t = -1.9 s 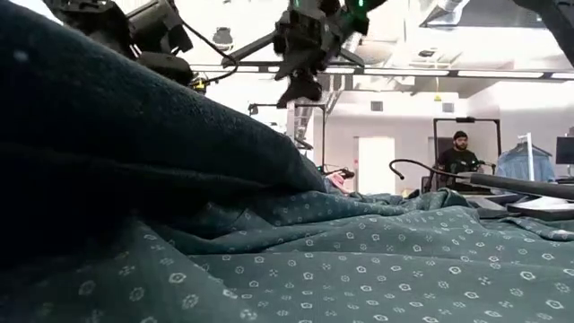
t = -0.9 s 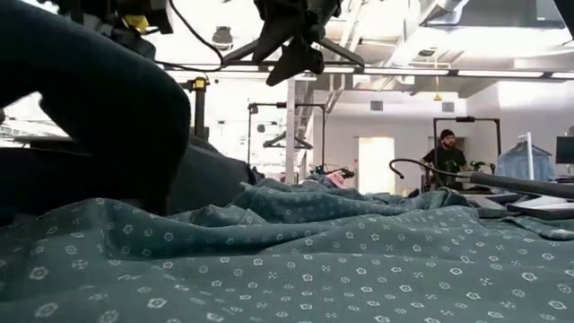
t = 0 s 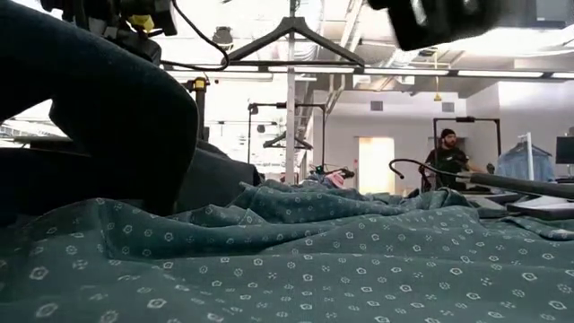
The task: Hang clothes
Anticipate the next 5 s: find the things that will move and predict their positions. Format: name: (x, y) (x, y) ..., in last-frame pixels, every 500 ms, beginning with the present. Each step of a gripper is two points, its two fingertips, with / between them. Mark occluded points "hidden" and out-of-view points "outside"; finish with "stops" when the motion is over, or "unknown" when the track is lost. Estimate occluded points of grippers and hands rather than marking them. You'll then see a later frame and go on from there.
dark jeans: (108, 139) (106, 136) (105, 133) (103, 130) (97, 128) (91, 126) (86, 126) stops
left gripper: (85, 72)/(92, 72) (76, 58)/(83, 58) (67, 45)/(74, 45) (58, 31)/(65, 31) (66, 44)/(74, 44) (75, 56)/(82, 56) (76, 58)/(83, 58) (78, 58)/(86, 58) (82, 56)/(89, 56) stops

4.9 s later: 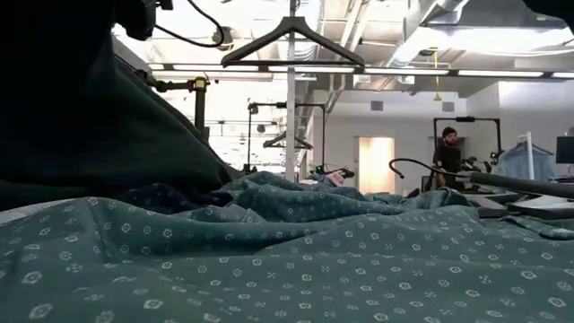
left gripper: (85, 54)/(92, 54) (87, 54)/(94, 54) (87, 54)/(94, 54) (87, 54)/(94, 54) (87, 56)/(96, 56) (91, 50)/(116, 54) (143, 53)/(172, 64) (181, 116)/(203, 132) (199, 166)/(220, 175) (202, 177)/(220, 183) (206, 184)/(218, 188)
right gripper: outside outside outside outside outside outside outside (310, 33)/(311, 51) (319, 63)/(322, 80) (319, 69)/(322, 85) (319, 72)/(322, 89)

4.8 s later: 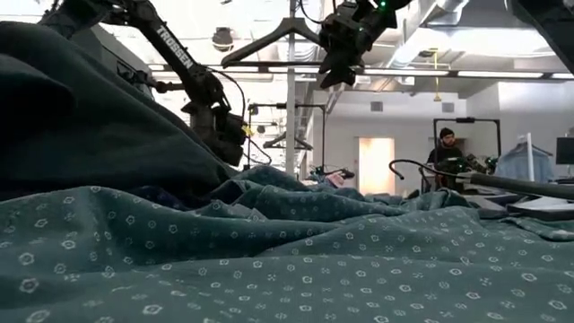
dark jeans: (87, 127) (87, 129) (116, 141) (131, 159) (130, 165) (130, 167) (127, 166) (126, 162) (122, 158) (117, 154) (117, 161)
green patterned shirt: (287, 251) (287, 251) (292, 254) stops
left gripper: (205, 184)/(220, 188) (207, 184)/(215, 186) (212, 138)/(217, 138) (207, 113)/(212, 113) (205, 116)/(210, 116) (205, 116)/(211, 116) (204, 117)/(210, 117) (201, 117)/(207, 117) stops
right gripper: (318, 73)/(322, 89) (320, 72)/(322, 89) (320, 72)/(322, 89) (301, 58)/(303, 74) (264, 38)/(266, 63) (170, 34)/(195, 59) (112, 128)/(155, 145) (105, 180)/(150, 186) (107, 158)/(152, 161) (100, 85)/(146, 96) (83, 153)/(135, 153)

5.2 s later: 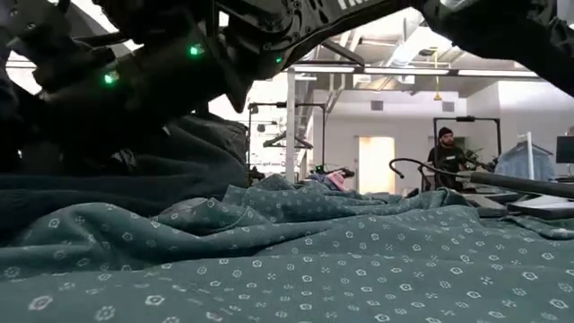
dark jeans: (117, 163) (117, 163) (115, 161) (115, 165) (113, 162) (109, 153) (117, 171) (121, 172) (121, 173) (121, 175) (118, 178)
right gripper: (76, 179)/(130, 175) (27, 179)/(74, 175) (31, 117)/(85, 121) (20, 179)/(65, 175) (8, 170)/(36, 171) (4, 97)/(17, 101) (1, 154)/(22, 160) (9, 117)/(63, 130) (133, 79)/(154, 103) (244, 130)/(250, 136) (273, 97)/(280, 107)

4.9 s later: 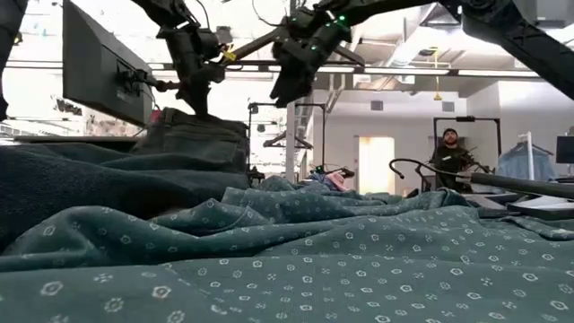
dark jeans: (118, 177) (115, 181) (94, 188) stops
green patterned shirt: (298, 257) (298, 257) (298, 257) (298, 257) (298, 257) (298, 257) (298, 257) (296, 258) (314, 244) (318, 240) (318, 242)
black hanger: (516, 186) (516, 186) (516, 186) (516, 186) (516, 186) (516, 186) (516, 187) (509, 194) (482, 122) (493, 82) (480, 69)
second black hanger: (525, 208) (525, 208) (525, 208) (525, 208) (525, 208) (525, 208) (525, 208) (525, 212) (478, 114) (466, 68) (445, 56)
left gripper: (200, 120)/(205, 120) (206, 135)/(212, 135) (193, 123)/(212, 132) (214, 108)/(239, 118) (236, 93)/(267, 103) (236, 85)/(268, 100) (230, 84)/(260, 103) stops
right gripper: (271, 98)/(277, 108) (283, 96)/(291, 107) (285, 80)/(295, 92) (344, 72)/(353, 88) (403, 64)/(410, 84) (462, 129)/(483, 129) (488, 176)/(521, 177) (497, 198)/(514, 199) (483, 166)/(495, 166) (501, 143)/(513, 143) (500, 121)/(511, 121)

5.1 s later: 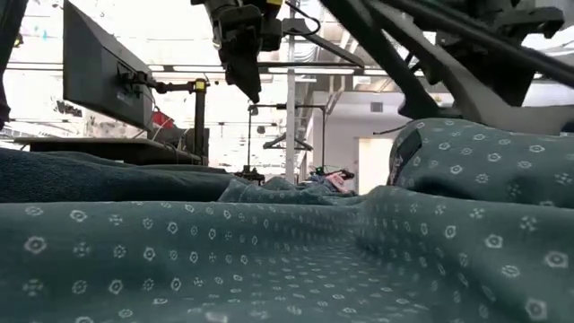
black hanger: (475, 67) (468, 56) (434, 57) (441, 54) (459, 49) (454, 54) (433, 67) (412, 80) (390, 81) (381, 85) (377, 87)
second black hanger: (439, 54) (451, 61) (381, 66) (388, 95) (418, 130) hidden hidden hidden hidden hidden hidden
left gripper: (229, 84)/(259, 104) (229, 84)/(259, 104) (229, 84)/(259, 104) (229, 84)/(259, 104) (229, 84)/(259, 104) (220, 81)/(251, 100) (206, 75)/(238, 94) (191, 69)/(225, 87) (178, 81)/(213, 99) (167, 148)/(191, 153) (151, 184)/(178, 188)
right gripper: (498, 117)/(509, 117) (451, 96)/(461, 96) (388, 74)/(399, 74) (402, 71)/(411, 72) (435, 73)/(443, 74) (446, 84)/(453, 85) (441, 102)/(448, 103) (437, 120)/(444, 120) (426, 132)/(433, 132) (424, 134)/(431, 134) (420, 134)/(427, 134)

